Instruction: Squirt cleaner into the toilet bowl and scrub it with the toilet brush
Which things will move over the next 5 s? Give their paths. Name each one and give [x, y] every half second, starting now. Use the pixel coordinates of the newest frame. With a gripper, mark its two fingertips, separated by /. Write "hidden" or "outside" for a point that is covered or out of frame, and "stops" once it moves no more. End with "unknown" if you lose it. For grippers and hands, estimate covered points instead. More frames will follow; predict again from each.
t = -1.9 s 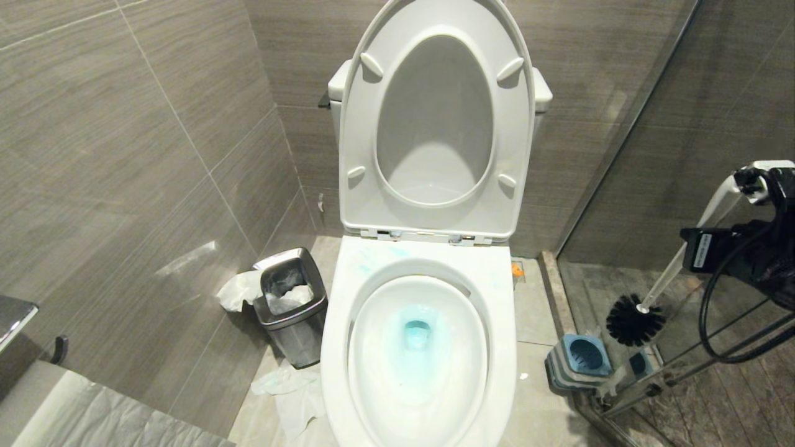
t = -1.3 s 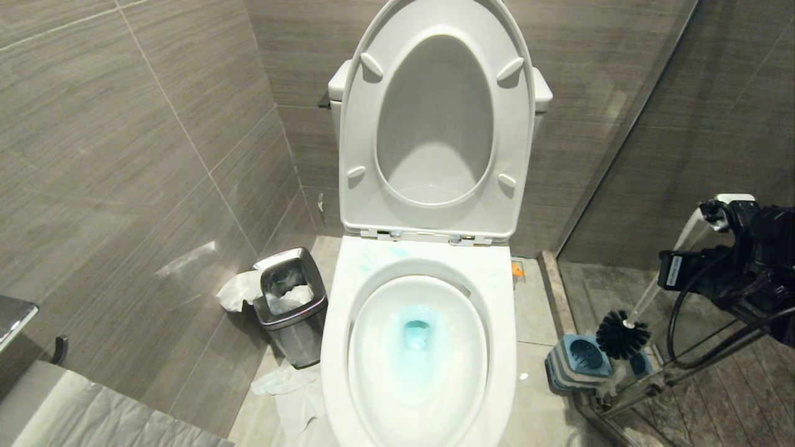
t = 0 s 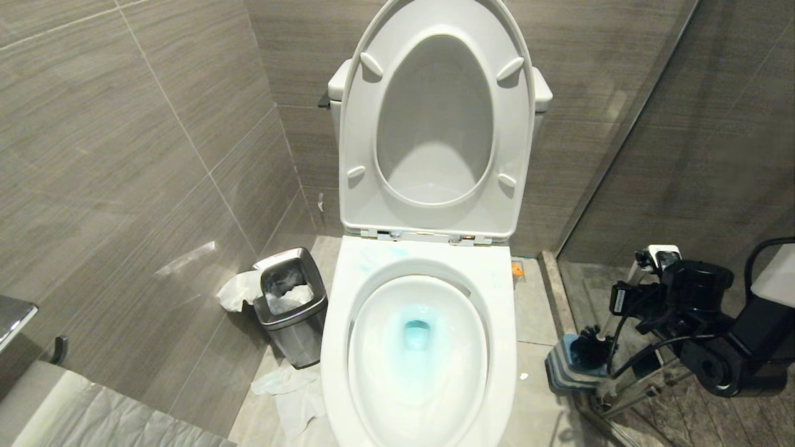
robot's right gripper: [624, 283]/[632, 284] [627, 288]/[635, 289] [625, 292]/[633, 292] [623, 294]/[631, 294] [621, 286]/[629, 286] [616, 293]/[624, 294] [613, 298]/[621, 298] [613, 297]/[621, 297] [614, 293]/[622, 294] [612, 283]/[620, 283] [604, 280]/[633, 282]

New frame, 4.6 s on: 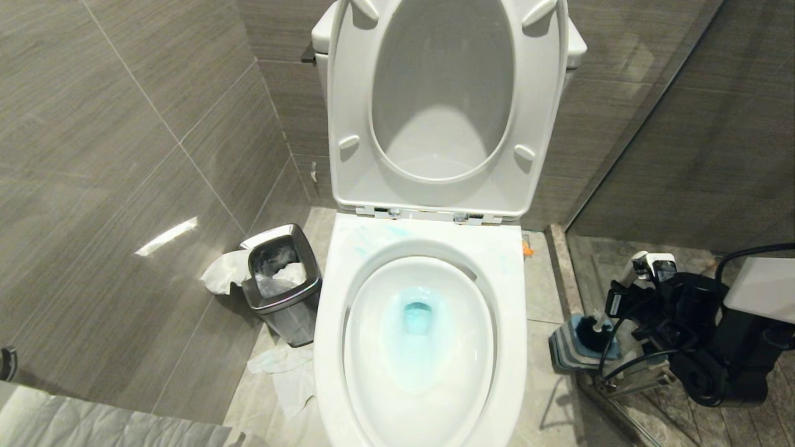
toilet brush with white handle and black bristles: [617, 303] [620, 309] [623, 315] stops
robot's right gripper: [613, 282]/[620, 283] [603, 281]/[636, 282] [605, 282]/[651, 285] [618, 281]/[673, 284] [638, 269]/[701, 270] [658, 250]/[728, 250] [707, 220]/[791, 216] [784, 190]/outside outside outside outside

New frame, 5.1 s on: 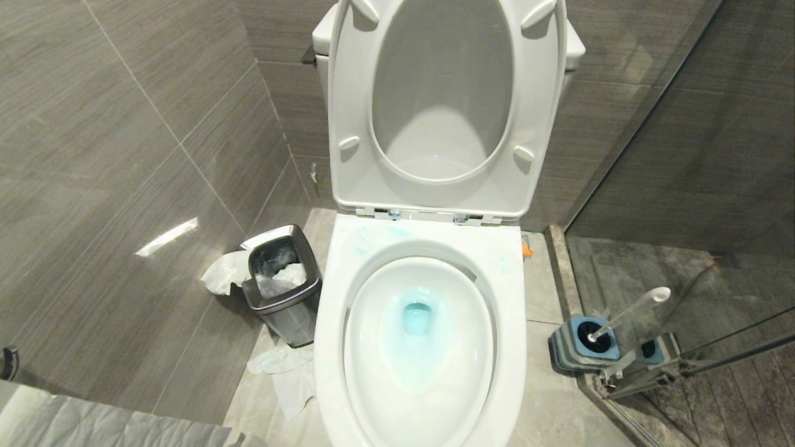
robot's left gripper: outside outside outside outside outside outside outside outside outside outside [52, 25]/[54, 25]

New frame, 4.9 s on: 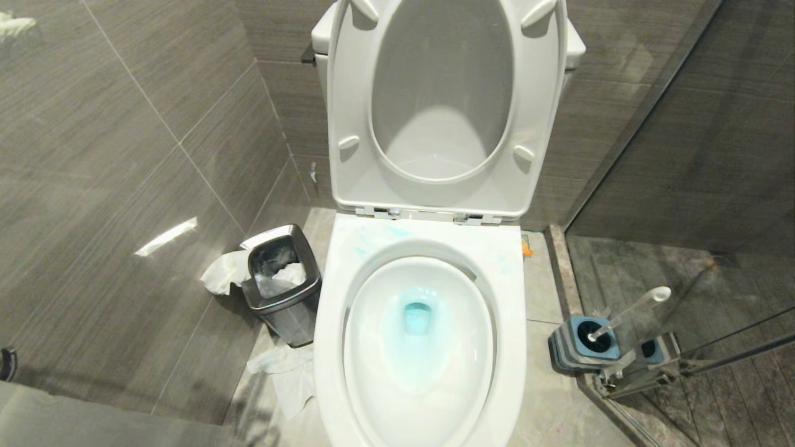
toilet brush with white handle and black bristles: [624, 318] [624, 318] [624, 318] [624, 318] [624, 318] [631, 314] [646, 304] [667, 294] stops
robot's left gripper: [33, 36]/[36, 36] outside outside outside [259, 1]/[261, 1] outside outside outside outside outside outside

